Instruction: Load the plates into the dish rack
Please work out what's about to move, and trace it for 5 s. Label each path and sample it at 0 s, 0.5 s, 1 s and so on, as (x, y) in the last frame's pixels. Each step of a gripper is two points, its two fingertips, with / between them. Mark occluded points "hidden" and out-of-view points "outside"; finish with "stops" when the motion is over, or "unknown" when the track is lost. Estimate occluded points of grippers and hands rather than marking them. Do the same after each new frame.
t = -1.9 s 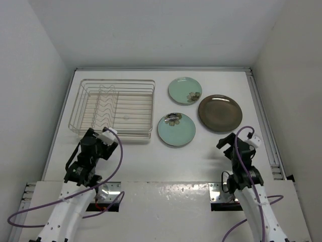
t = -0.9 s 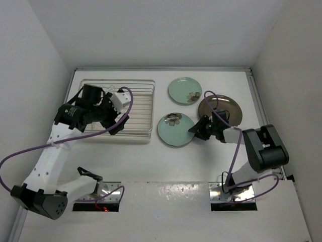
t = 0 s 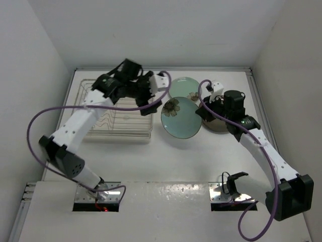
blue-green flower plate: (181, 117) (179, 112) (176, 106) (171, 97) (118, 88) (102, 85) (103, 88) (103, 93) stops
robot's left gripper: (152, 93)/(157, 111) (182, 101)/(181, 119) (183, 115)/(183, 115) (171, 86)/(171, 86) (105, 68)/(105, 68) (99, 74)/(98, 74) (102, 77)/(102, 78) (101, 82)/(101, 83) (100, 72)/(101, 83) (90, 62)/(98, 76) (83, 49)/(95, 64)
robot's right gripper: (197, 111)/(197, 111) (194, 117)/(194, 117) (194, 117)/(194, 117) (193, 107)/(208, 95) (190, 107)/(204, 97) (185, 106)/(198, 98) (183, 101)/(197, 93) (181, 101)/(195, 93) (182, 88)/(197, 89) (199, 82)/(211, 90) (197, 88)/(199, 90)

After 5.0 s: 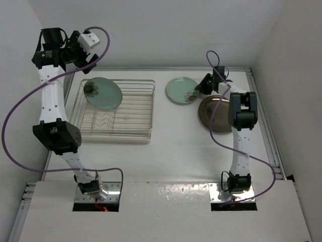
green flower plate: (183, 90) (180, 92) (175, 99) (180, 117) (170, 109) (126, 89) (102, 88) (101, 90) (101, 92) (101, 94) (102, 96)
robot's left gripper: (84, 50)/(95, 64) (107, 57)/(115, 73) (169, 77)/(169, 95) (180, 98)/(178, 112) (178, 102)/(178, 103) (127, 67)/(128, 69) (93, 81)/(93, 83) (96, 82)/(96, 84) (98, 88)/(98, 90) (99, 80)/(98, 92) (92, 63)/(95, 79)
robot's right gripper: (197, 89)/(199, 90) (195, 92)/(195, 92) (192, 91)/(192, 91) (192, 102)/(192, 102) (186, 104)/(196, 97) (190, 96)/(204, 87) (186, 98)/(199, 89) (186, 98)/(199, 90) (184, 97)/(197, 89) (184, 95)/(198, 90) (228, 103)/(239, 114)

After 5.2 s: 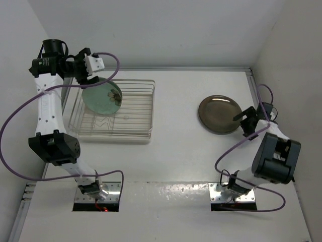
brown plate: (220, 113) (215, 106) (195, 103) (183, 115) (176, 130) (177, 129) (177, 111) (166, 96) (135, 93) (104, 91) (100, 95)
robot's left gripper: (92, 63)/(97, 81) (93, 71)/(100, 89) (117, 76)/(120, 94) (170, 89)/(167, 106) (181, 104)/(178, 114) (178, 110)/(178, 110) (180, 94)/(180, 94) (162, 72)/(162, 72) (114, 70)/(114, 70) (101, 77)/(101, 77) (101, 79)/(101, 79)
robot's right gripper: (235, 120)/(243, 133) (232, 117)/(232, 117) (213, 102)/(213, 102) (194, 112)/(194, 112) (191, 114)/(191, 114) (187, 114)/(196, 110) (199, 100)/(216, 93) (200, 100)/(217, 93) (195, 98)/(211, 91) stops

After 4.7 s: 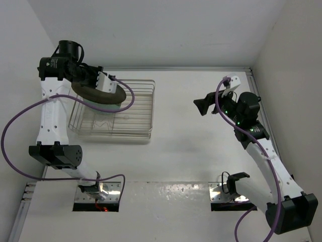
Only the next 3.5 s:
brown plate: (99, 91) (100, 97) (99, 99) stops
robot's left gripper: (101, 78)/(101, 78) (101, 83)/(101, 83) (97, 85)/(97, 85) (95, 69)/(95, 83) (69, 49)/(85, 67) (57, 128)/(77, 127) stops
robot's right gripper: (195, 100)/(211, 93) (194, 100)/(209, 94) (194, 99)/(209, 93) (193, 98)/(208, 93) (194, 97)/(209, 98) (200, 112)/(215, 117) (201, 125)/(216, 130) (201, 124)/(216, 128)

